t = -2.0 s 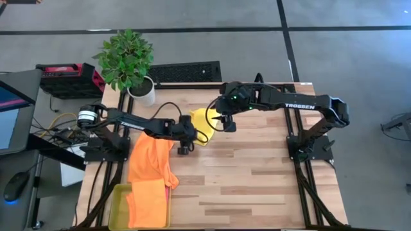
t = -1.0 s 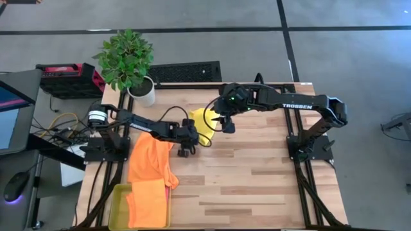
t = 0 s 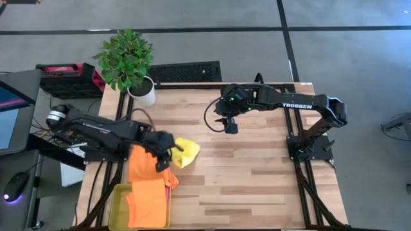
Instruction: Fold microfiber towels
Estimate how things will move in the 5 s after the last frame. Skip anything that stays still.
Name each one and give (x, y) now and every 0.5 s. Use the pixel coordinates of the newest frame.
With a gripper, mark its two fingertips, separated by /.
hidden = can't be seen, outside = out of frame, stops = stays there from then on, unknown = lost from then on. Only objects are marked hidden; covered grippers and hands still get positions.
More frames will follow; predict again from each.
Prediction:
yellow microfiber towel: (182, 152) (166, 180) (158, 192) (151, 203) stops
orange microfiber towel: (151, 160) (151, 160) (151, 160) (151, 160) (151, 160) (151, 160) (151, 160) (151, 160) (151, 160) (153, 160) (169, 153)
robot's left gripper: (172, 159)/(172, 159) (152, 188)/(152, 188) (138, 208)/(138, 208) (142, 225)/(142, 225) (138, 223)/(139, 227) (138, 212)/(140, 216) (140, 166)/(145, 166) (145, 166)/(150, 165) (152, 162)/(156, 162) (165, 154)/(165, 154) (191, 139)/(191, 139)
robot's right gripper: (215, 121)/(214, 111) (215, 121)/(215, 112) (215, 121)/(215, 112) (215, 121)/(215, 112) (215, 121)/(214, 111) (215, 121)/(214, 111) (214, 126)/(212, 116) (214, 125)/(212, 116) (214, 125)/(213, 116) (219, 122)/(218, 113) (232, 113)/(231, 104)

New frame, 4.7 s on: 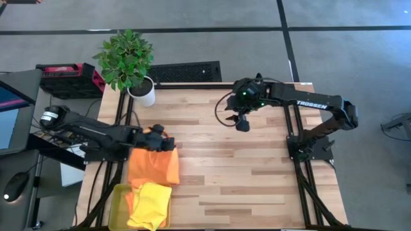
orange microfiber towel: (154, 159) (179, 149) (196, 142) (199, 142) (201, 142) (201, 141) stops
robot's left gripper: (175, 146)/(175, 146) (206, 135)/(206, 135) (230, 130)/(231, 130) (232, 129)/(234, 130) (223, 125)/(227, 129) (188, 124)/(193, 130) (171, 133)/(176, 140) (171, 138)/(176, 145) (171, 138)/(176, 145) (171, 138)/(176, 145) (169, 141)/(174, 148)
robot's right gripper: (226, 119)/(225, 109) (234, 112)/(234, 102) (243, 115)/(241, 105) (248, 113)/(246, 102) (252, 116)/(250, 106) (239, 143)/(236, 133) (227, 163)/(225, 154) (224, 168)/(223, 158) (227, 161)/(228, 152) (233, 156)/(236, 148) (228, 157)/(229, 155)

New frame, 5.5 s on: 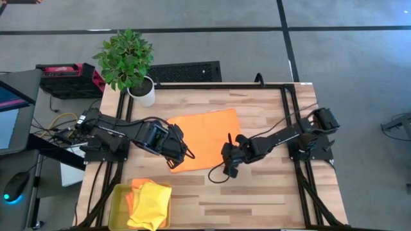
robot's left gripper: (169, 142)/(174, 149) (169, 142)/(174, 149) (169, 142)/(174, 149) (166, 152)/(169, 159) (168, 164)/(173, 169) (168, 169)/(173, 172) (169, 169)/(175, 172) (171, 169)/(177, 171) (168, 166)/(174, 168) (171, 167)/(171, 167) (171, 163)/(171, 163)
robot's right gripper: (226, 159)/(227, 155) (230, 159)/(232, 153) (234, 159)/(234, 157) (231, 159)/(231, 159) (231, 157)/(231, 157) (231, 157)/(231, 157) (231, 157)/(231, 157) (231, 156)/(231, 156) (231, 156)/(231, 156) (231, 156)/(231, 156) (233, 149)/(233, 149)

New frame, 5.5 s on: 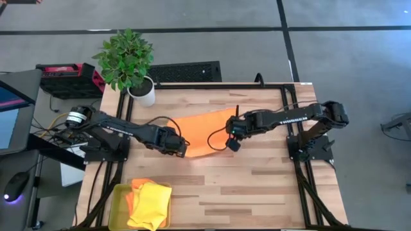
orange microfiber towel: (203, 132) (204, 130) (204, 127) (205, 125) (205, 125) (205, 125) (205, 125) (202, 125) (199, 125) (193, 126) (187, 128)
robot's left gripper: (172, 150)/(172, 150) (171, 139)/(171, 139) (170, 131)/(170, 131) (171, 127)/(173, 127) (169, 129)/(174, 130) (174, 126)/(179, 128) (182, 125)/(187, 127) (185, 124)/(189, 127) (183, 127)/(188, 129) (172, 115)/(177, 117) (165, 113)/(170, 116)
robot's right gripper: (233, 134)/(233, 134) (233, 117)/(233, 117) (234, 110)/(234, 110) (232, 109)/(234, 107) (231, 116)/(235, 110) (237, 133)/(234, 125) (240, 130)/(238, 123) (240, 125)/(239, 123) (226, 119)/(225, 118) (201, 120)/(201, 120) (184, 124)/(184, 124)

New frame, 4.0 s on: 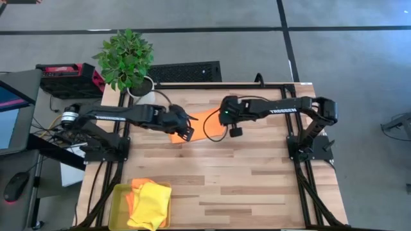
orange microfiber towel: (199, 125) (193, 126) (187, 128) (184, 128) (184, 129) (184, 130) (184, 130) (184, 130) (183, 130) (184, 130) (180, 133)
robot's left gripper: (183, 127)/(188, 129) (172, 115)/(177, 117) (165, 113)/(170, 116) (163, 114)/(167, 117) (162, 115)/(166, 117) (159, 117)/(163, 119) (162, 134)/(164, 138) (178, 140)/(178, 145) (181, 139)/(181, 145) (179, 138)/(179, 143) (177, 145)/(177, 145)
robot's right gripper: (226, 119)/(225, 118) (201, 120)/(201, 120) (184, 124)/(184, 124) (179, 122)/(179, 122) (179, 125)/(178, 121) (181, 130)/(179, 119) (201, 123)/(200, 112) (208, 119)/(207, 108) (210, 119)/(210, 107) stops

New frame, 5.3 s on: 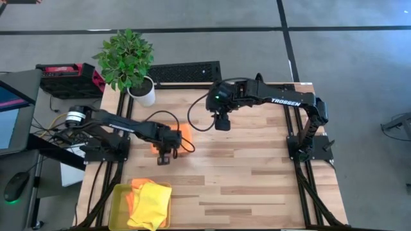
orange microfiber towel: (171, 139) (162, 160) (154, 177) (155, 179) (152, 186) (150, 192) (149, 200) (148, 204) stops
robot's left gripper: (169, 150)/(169, 150) (158, 163)/(158, 163) (148, 186)/(148, 186) (149, 186)/(149, 186) (145, 190)/(145, 190) (143, 212)/(143, 212) (140, 221)/(140, 222) (137, 218)/(137, 225) (147, 188)/(147, 189) (158, 138)/(158, 139) (149, 122)/(149, 122)
robot's right gripper: (212, 116)/(212, 105) (213, 127)/(212, 116) (214, 137)/(210, 127) (209, 137)/(206, 126) (210, 139)/(206, 129) (211, 142)/(206, 132) (212, 144)/(207, 135) (212, 144)/(207, 135) (222, 134)/(220, 130) (241, 117)/(241, 116) (257, 116)/(257, 116)

